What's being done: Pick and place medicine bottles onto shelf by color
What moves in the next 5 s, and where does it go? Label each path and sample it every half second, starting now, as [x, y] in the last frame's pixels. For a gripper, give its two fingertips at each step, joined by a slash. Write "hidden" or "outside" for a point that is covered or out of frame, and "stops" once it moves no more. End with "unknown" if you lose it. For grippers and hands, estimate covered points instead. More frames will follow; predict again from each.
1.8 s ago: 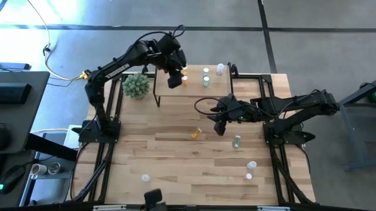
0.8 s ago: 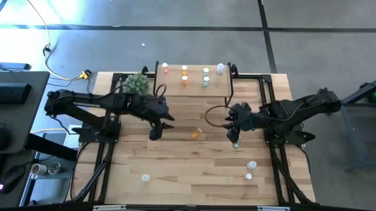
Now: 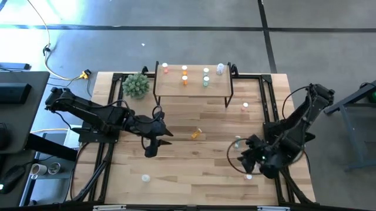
robot's left gripper: [173, 136]/[172, 143] [173, 135]/[172, 143] [173, 134]/[172, 141] [173, 133]/[173, 140] [174, 133]/[173, 140] [174, 133]/[173, 140] [174, 132]/[173, 139] [175, 127]/[175, 134] stops
robot's right gripper: [238, 159]/[241, 154] [242, 177]/[246, 174] [239, 187]/[243, 184] [234, 190]/[235, 185] [238, 180]/[239, 173] [242, 179]/[244, 173] [251, 184]/[253, 179] [251, 190]/[253, 185] [249, 190]/[252, 185] [250, 190]/[255, 183] [248, 188]/[254, 182]

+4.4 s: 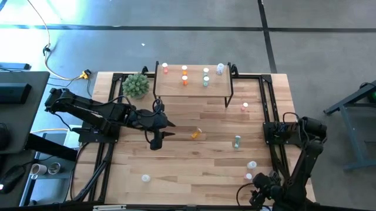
pink bottle with white cap: [248, 176] [248, 176] [248, 176] [248, 176] [248, 176] [246, 176] [241, 176] [230, 169] [224, 162] hidden hidden
robot's right gripper: [251, 191]/[256, 184] [248, 189]/[254, 182] [244, 183]/[251, 177] [243, 178]/[249, 172] [245, 178]/[249, 174] [246, 177]/[248, 174] [240, 176]/[242, 174] [229, 172]/[232, 169] [220, 158]/[222, 155] [210, 151]/[212, 147] [200, 147]/[200, 144]

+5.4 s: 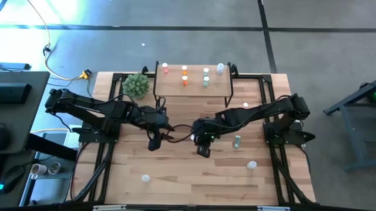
pink bottle with white cap: [193, 138] [189, 141] [188, 142] [188, 142] [188, 142] [188, 142] [188, 142] [188, 142] [187, 142] [186, 138] [183, 132]
robot's left gripper: [174, 131]/[174, 138] [180, 133]/[178, 142] [185, 138]/[183, 146] [188, 137]/[186, 145] [190, 139]/[188, 148] [191, 142]/[189, 150] [190, 143]/[189, 148] [190, 143]/[189, 148] [190, 142]/[189, 146] [190, 139]/[189, 144] [187, 131]/[186, 136]
robot's right gripper: [196, 145]/[196, 141] [191, 148]/[191, 144] [190, 148]/[191, 145] [190, 148]/[191, 145] [190, 148]/[191, 145] [190, 148]/[191, 145] [190, 148]/[191, 145] [190, 148]/[191, 145] [191, 148]/[192, 142] [195, 142]/[196, 134] [196, 141]/[197, 133]

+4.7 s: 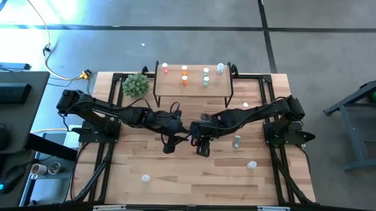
pink bottle with white cap: [186, 137] [180, 129] [174, 117] [164, 90] [162, 79] [164, 79] stops
robot's left gripper: [189, 135]/[188, 140] [185, 130]/[184, 135] [179, 115]/[179, 120] [165, 86]/[167, 90] [162, 75]/[164, 79] stops
robot's right gripper: [196, 143]/[197, 135] [196, 140]/[198, 132] [199, 135]/[200, 126] [201, 116]/[204, 107] [204, 100]/[208, 92] [205, 93]/[209, 85] stops

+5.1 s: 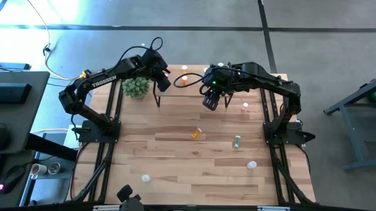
robot's left gripper: [164, 75]/[166, 78] [163, 75]/[166, 79] [163, 75]/[167, 79] [163, 74]/[166, 78] [159, 70]/[162, 75] [160, 81]/[162, 88] [165, 101]/[166, 108] [166, 119]/[167, 125] [167, 125]/[166, 131] stops
robot's right gripper: [206, 94]/[210, 87] [206, 94]/[210, 87] [206, 94]/[210, 87] [206, 94]/[210, 87] [208, 96]/[212, 88] [220, 101]/[223, 93] [234, 115]/[239, 109] [241, 138]/[247, 134] [248, 155]/[254, 152] [254, 164]/[260, 161] [253, 165]/[259, 161]

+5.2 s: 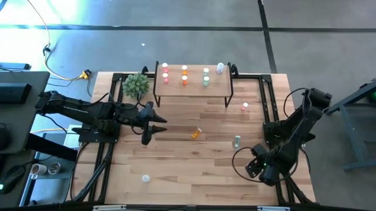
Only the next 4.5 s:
robot's right gripper: [251, 167]/[257, 163] [250, 167]/[256, 163] [249, 165]/[253, 163] [238, 155]/[242, 152] [220, 128]/[223, 124] [217, 89]/[220, 86] [226, 66]/[230, 63] [222, 77]/[225, 74] [220, 81]/[223, 78] [220, 81]/[223, 78]

